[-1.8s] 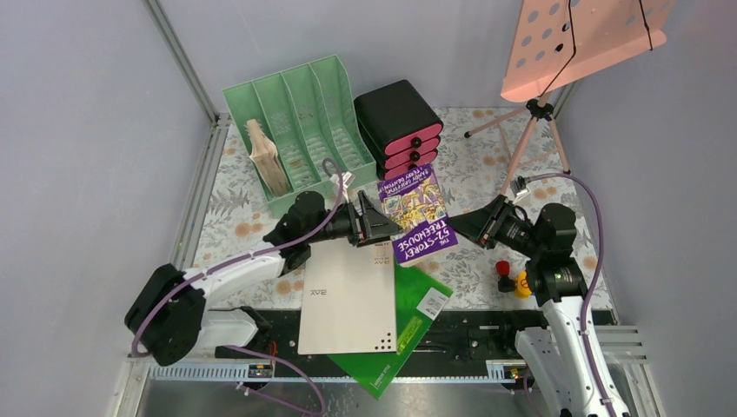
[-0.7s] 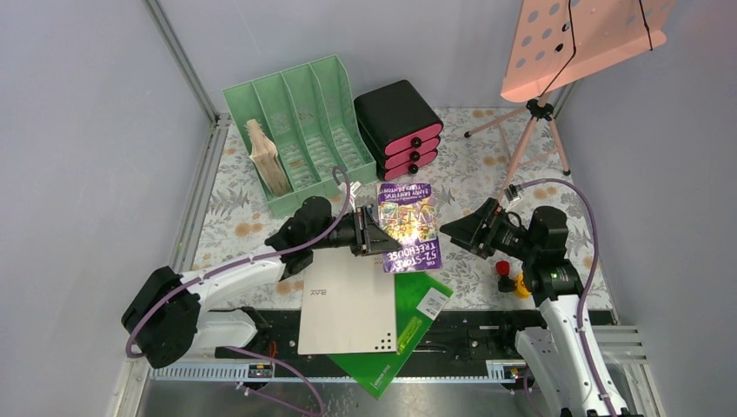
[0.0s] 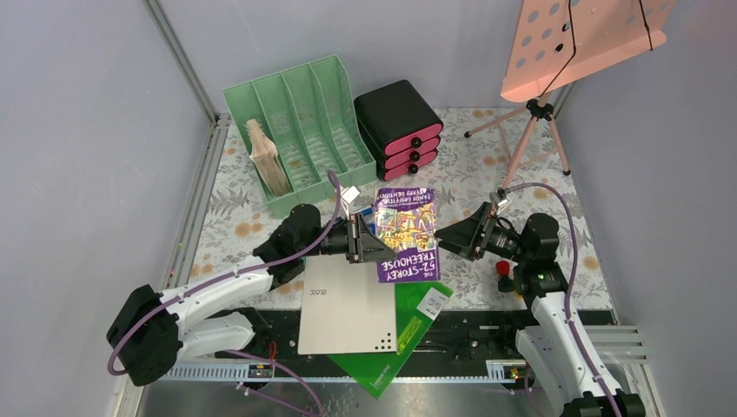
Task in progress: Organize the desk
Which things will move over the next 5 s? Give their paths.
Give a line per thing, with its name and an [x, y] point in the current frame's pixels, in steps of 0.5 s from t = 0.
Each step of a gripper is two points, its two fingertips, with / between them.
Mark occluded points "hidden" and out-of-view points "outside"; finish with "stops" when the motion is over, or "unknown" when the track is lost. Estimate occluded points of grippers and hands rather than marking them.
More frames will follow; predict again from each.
purple paperback book: [407, 235] [410, 237] [412, 250] [415, 263] [415, 284] [417, 292] stops
robot's left gripper: [396, 257]/[397, 257] [398, 261]/[401, 260] [377, 258]/[389, 257] [355, 240]/[375, 245] [379, 242]/[394, 252] [393, 257]/[405, 268] [394, 269]/[401, 275] [385, 271]/[389, 276] [367, 256]/[382, 263] [384, 247]/[392, 251] [398, 256]/[401, 259]
robot's right gripper: [436, 233]/[438, 243] [427, 240]/[427, 241] [428, 246]/[429, 248] [429, 264]/[430, 266] [429, 290]/[430, 290] stops

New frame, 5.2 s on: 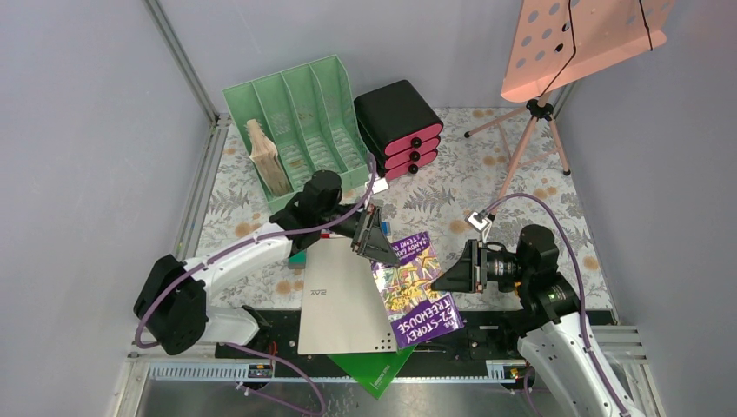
purple paperback book: [417, 291] [417, 293] [409, 282] [384, 258] [344, 232] [296, 205] [263, 199] [245, 204] [240, 200] [244, 188] [248, 176]
robot's left gripper: [398, 262]/[400, 265] [391, 269]/[391, 271] [389, 267]/[390, 268] [358, 242]/[360, 243] [324, 226]/[329, 226] [283, 205]/[289, 204] [243, 198]/[250, 197] [235, 199]/[242, 197] [229, 191]/[236, 188] [236, 172]/[242, 170] [242, 162]/[249, 160]
robot's right gripper: [431, 286]/[431, 285] [431, 287]/[431, 287] [430, 285]/[431, 284] [427, 275]/[440, 279] [432, 270]/[451, 281] [429, 272]/[447, 286] stops

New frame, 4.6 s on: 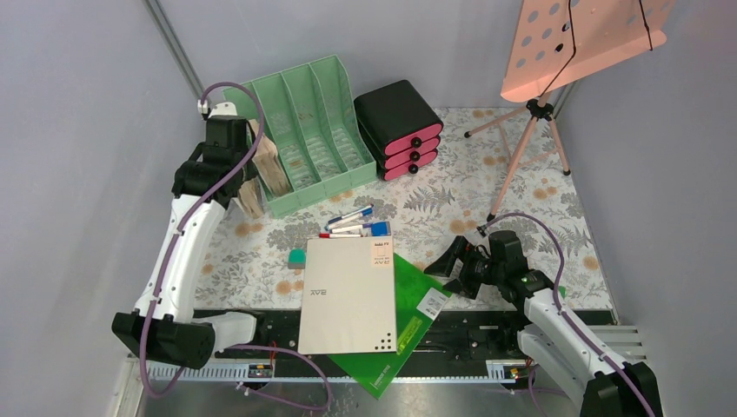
purple paperback book: [245, 182] [249, 173] [252, 163] [254, 154] stops
robot's left gripper: [237, 168]/[243, 166] [243, 161]/[249, 159] [245, 154]/[252, 152] [247, 140]/[253, 138] [249, 136]/[255, 134] [251, 130]/[256, 128] [253, 128]/[258, 126] [249, 126]/[276, 114] [261, 129]/[286, 116] [288, 196]/[311, 183] [292, 259]/[314, 245]

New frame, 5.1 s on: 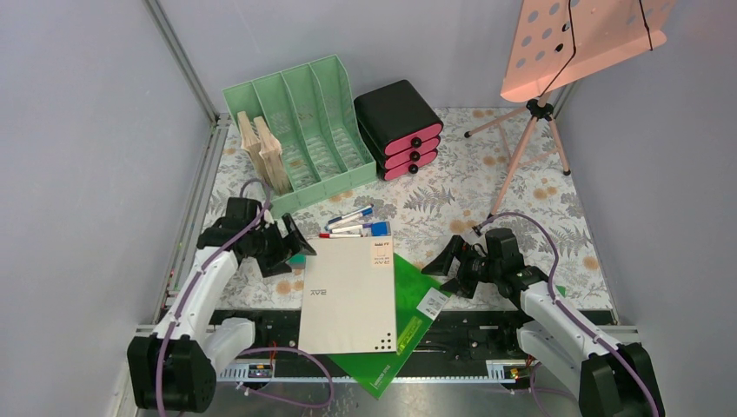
large white notebook: [348, 295] [348, 295] [348, 295] [351, 293] [352, 292] [356, 280] [372, 286] [371, 266] [363, 270] [367, 274] [373, 288]
robot's left gripper: [292, 269]/[314, 253] [286, 295]/[310, 277] [298, 314]/[326, 302] [304, 320]/[329, 308] [309, 318]/[328, 309] [309, 306]/[333, 298] [306, 282]/[334, 275] [300, 258]/[329, 250] [306, 242]/[326, 225] [292, 246]/[316, 235] [309, 256]/[326, 251]
robot's right gripper: [422, 271]/[439, 288] [411, 285]/[431, 298] [391, 292]/[414, 303] [379, 294]/[401, 305] [378, 296]/[392, 307] [381, 289]/[385, 292] [395, 295]/[400, 297] [393, 273]/[397, 274] [390, 270]/[393, 272] [399, 276]/[402, 277] [409, 290]/[412, 290]

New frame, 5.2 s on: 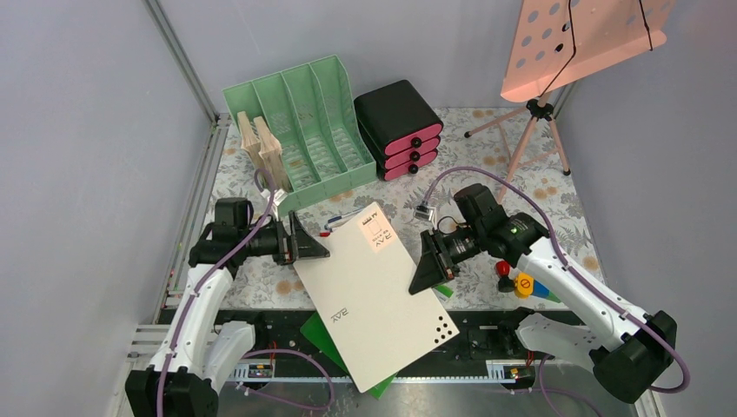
large white notebook: [375, 295] [375, 293] [382, 292] [389, 291] [391, 285] [387, 273] [383, 261] [359, 231] [318, 195] [286, 172] [277, 155]
robot's left gripper: [317, 258]/[329, 253] [322, 262]/[327, 260] [323, 262]/[326, 261] [327, 264]/[329, 264] [331, 262]/[331, 262] [333, 256]/[333, 256] [333, 240]/[333, 240] [319, 213]/[319, 213] [282, 194]/[282, 194] [253, 175]/[253, 175] [254, 157]/[254, 157]
robot's right gripper: [410, 292]/[412, 292] [411, 289]/[414, 289] [421, 285]/[425, 284] [428, 286]/[432, 284] [431, 284]/[437, 283] [432, 278]/[455, 273] [444, 270]/[476, 263] [451, 267]/[485, 263] [448, 276]/[482, 276] [444, 281]/[476, 284] [442, 278]/[474, 281]

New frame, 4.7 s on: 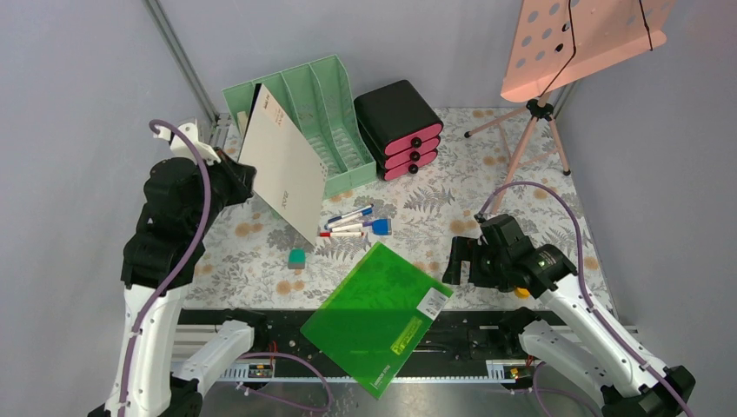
large white notebook: [281, 164] [275, 149] [268, 135] [261, 124] [258, 116] [266, 116] [271, 116] [274, 118] [277, 120] [282, 123] [280, 129]
robot's left gripper: [254, 167]/[254, 167] [253, 147]/[253, 147] [241, 125]/[241, 125] [228, 105]/[228, 105] [232, 90]/[232, 90] [240, 87]/[240, 87] [250, 87]/[250, 87] [261, 83]/[261, 83] [268, 84]/[268, 84] [273, 85]/[273, 85] [264, 103]/[277, 100]

